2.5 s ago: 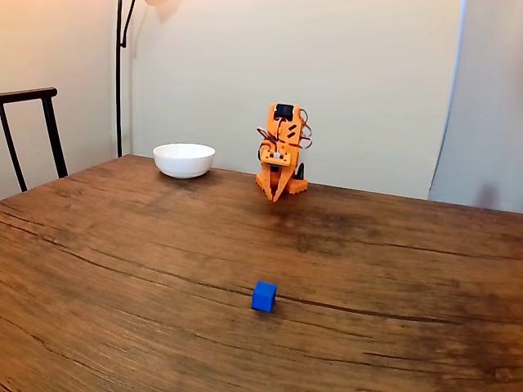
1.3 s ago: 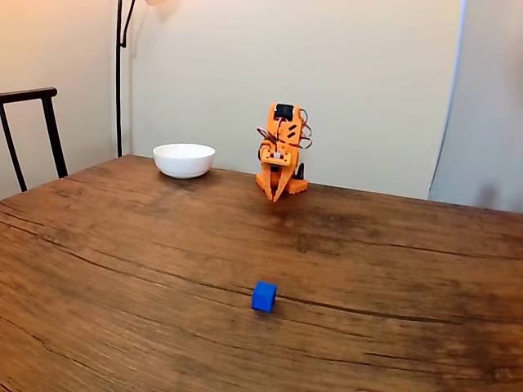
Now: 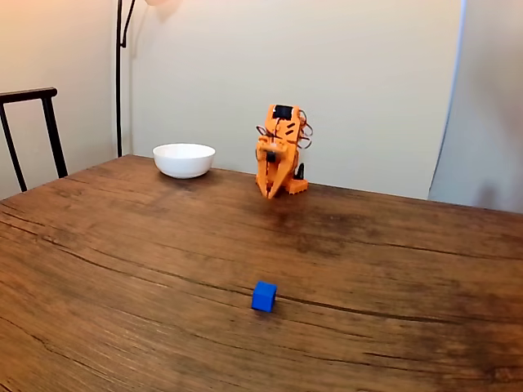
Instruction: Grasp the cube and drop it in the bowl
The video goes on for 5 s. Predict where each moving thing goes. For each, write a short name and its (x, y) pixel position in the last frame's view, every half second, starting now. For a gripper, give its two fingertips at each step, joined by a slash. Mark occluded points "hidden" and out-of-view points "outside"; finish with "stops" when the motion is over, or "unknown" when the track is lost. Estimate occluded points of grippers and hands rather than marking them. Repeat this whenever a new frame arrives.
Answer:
gripper: (264, 192)/(265, 192) (279, 173)/(279, 173) (281, 152)/(282, 152) (281, 155)/(282, 155) (285, 189)/(286, 189) (285, 223)/(286, 223) (283, 262)/(284, 262) (293, 279)/(333, 280) (305, 283)/(365, 282) (296, 294)/(353, 295) (294, 300)/(351, 302)

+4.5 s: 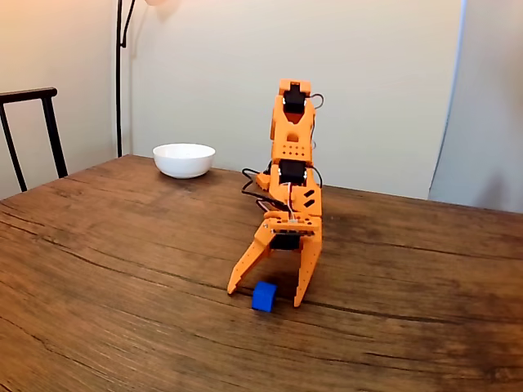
blue cube: (264, 296) (264, 296) (264, 296) (267, 297) (279, 298) (282, 298) (266, 241) (235, 184) (206, 140) (191, 114) (185, 109)
gripper: (296, 294)/(353, 295) (294, 300)/(351, 302) (292, 303)/(326, 305) (292, 304)/(323, 306) (291, 305)/(306, 306) (293, 299)/(309, 300) (275, 246)/(290, 247) (239, 188)/(252, 188) (203, 145)/(211, 145) (185, 119)/(188, 119) (176, 111)/(176, 111)

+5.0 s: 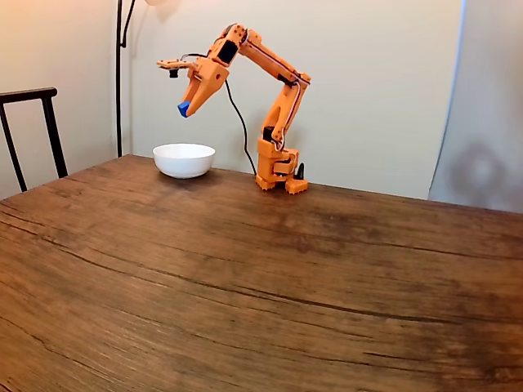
blue cube: (185, 109) (190, 118) (193, 128) (193, 146) (197, 158) hidden hidden hidden hidden hidden hidden
gripper: (176, 111)/(176, 111) (182, 120)/(179, 120) (189, 133)/(183, 133) (184, 134)/(177, 132) (183, 134)/(170, 131) (174, 108)/(166, 104) (185, 74)/(191, 69) (246, 57)/(270, 55) (262, 63)/(281, 61) (257, 65)/(258, 65) (254, 89)/(254, 89)

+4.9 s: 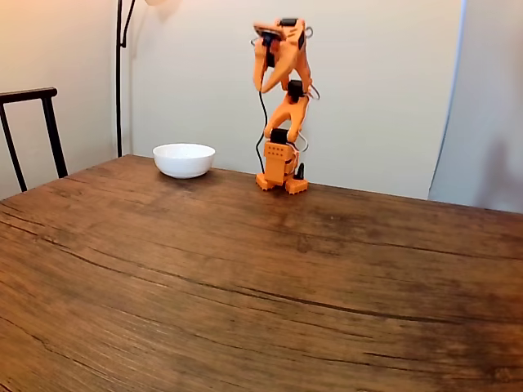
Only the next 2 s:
gripper: (255, 85)/(255, 84) (259, 122)/(260, 122) (267, 168)/(267, 168) (265, 187)/(266, 187) (267, 197)/(267, 197)

